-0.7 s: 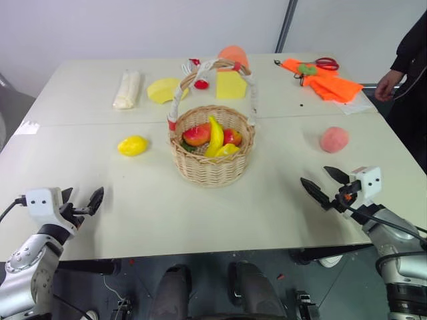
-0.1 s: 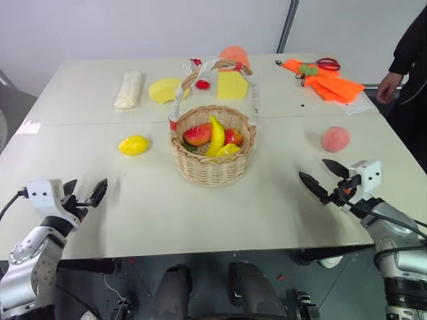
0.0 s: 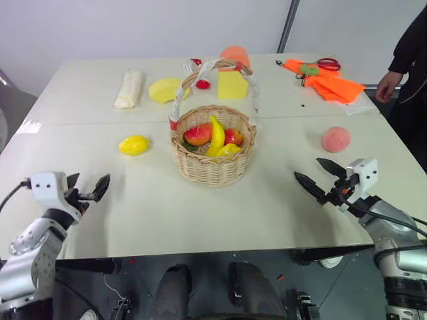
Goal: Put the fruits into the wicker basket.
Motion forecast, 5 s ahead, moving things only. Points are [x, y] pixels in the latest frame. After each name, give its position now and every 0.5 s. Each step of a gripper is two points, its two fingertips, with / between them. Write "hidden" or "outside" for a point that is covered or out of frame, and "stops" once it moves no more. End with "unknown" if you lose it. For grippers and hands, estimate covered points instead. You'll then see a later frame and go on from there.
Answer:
yellow lemon: [133, 145] [133, 145] [133, 144] [142, 142] [163, 143] [183, 145] [187, 145] [187, 145] [190, 143] [189, 142] [195, 136]
pink peach: [335, 139] [335, 139] [335, 139] [335, 139] [335, 139] [335, 139] [325, 135] [290, 129] [210, 141] [208, 140] [215, 134]
wicker basket: [213, 134] [213, 134] [213, 134] [213, 134] [213, 134] [213, 134] [213, 134] [213, 134] [213, 134] [214, 133] [225, 126]
left gripper: [79, 173]/[109, 174] [101, 157]/[124, 164] [122, 141]/[139, 154] [143, 135]/[159, 152] [176, 136]/[193, 156] [209, 136]/[227, 161] [203, 140]/[223, 166] [180, 143]/[200, 167] [158, 143]/[179, 165] [166, 143]/[186, 167] [171, 143]/[191, 167]
right gripper: [316, 158]/[294, 172] [293, 151]/[274, 175] [270, 145]/[255, 177] [281, 140]/[266, 168] [307, 136]/[292, 152] [333, 131]/[318, 137] [330, 125]/[313, 133] [298, 118]/[279, 133] [223, 108]/[199, 135] [242, 109]/[227, 121] [268, 105]/[260, 106]

